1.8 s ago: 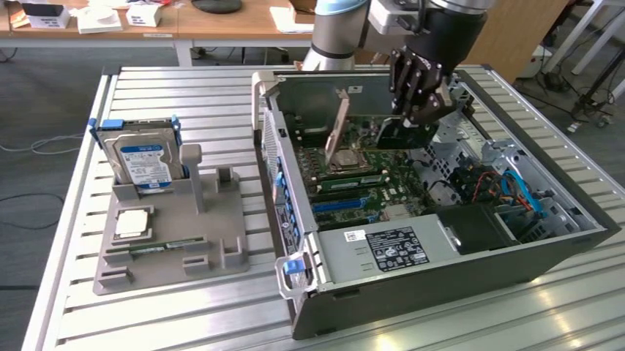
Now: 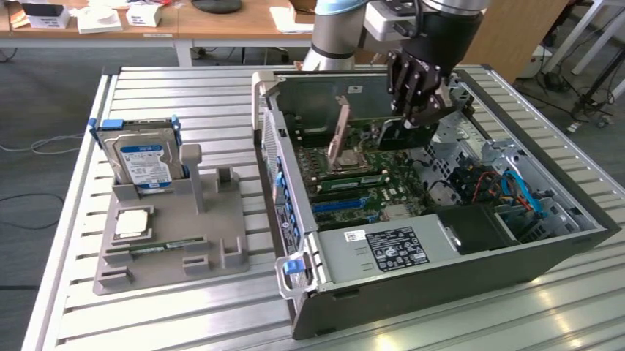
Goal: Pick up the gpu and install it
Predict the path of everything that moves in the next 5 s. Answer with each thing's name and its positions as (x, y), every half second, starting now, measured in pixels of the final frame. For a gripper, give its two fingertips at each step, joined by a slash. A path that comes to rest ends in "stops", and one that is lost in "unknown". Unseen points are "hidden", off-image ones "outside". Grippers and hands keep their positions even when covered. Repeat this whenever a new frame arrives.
graphics card with metal bracket: (384, 134) (383, 136) (382, 138) (380, 141) (379, 143) (378, 147) (377, 150) (375, 154) (374, 157) (372, 159) (371, 161)
black robot gripper: (410, 127)/(407, 120) (408, 129)/(406, 122) (407, 132)/(404, 125) (405, 134)/(403, 127) (403, 137)/(401, 130) (402, 140)/(400, 133) (399, 143)/(397, 137) (398, 148)/(396, 141) (396, 151)/(394, 144) (394, 154)/(392, 147) (392, 156)/(391, 149)

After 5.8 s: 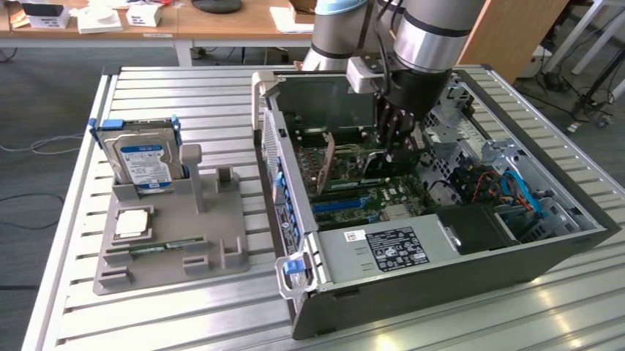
graphics card with metal bracket: (369, 165) (368, 168) (368, 170) (367, 171) (366, 172) (364, 172) (362, 173) (360, 173) (359, 174) stops
black robot gripper: (390, 160)/(389, 153) (388, 163)/(387, 156) (387, 165)/(386, 158) (387, 166)/(386, 159) (386, 167)/(385, 160) (384, 167)/(383, 161) (382, 168)/(381, 161) (379, 168)/(378, 162) (378, 169)/(377, 162) stops

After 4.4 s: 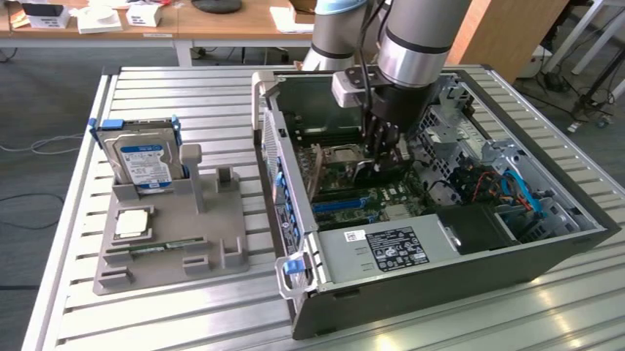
graphics card with metal bracket: (358, 175) (357, 177) (356, 178) (355, 179) (354, 179) (353, 180) (352, 181) stops
black robot gripper: (377, 171)/(376, 164) (376, 172)/(375, 166) (375, 174)/(374, 167) (374, 174)/(373, 167) (373, 174)/(372, 167) (371, 175)/(370, 168) (370, 176)/(369, 169) stops

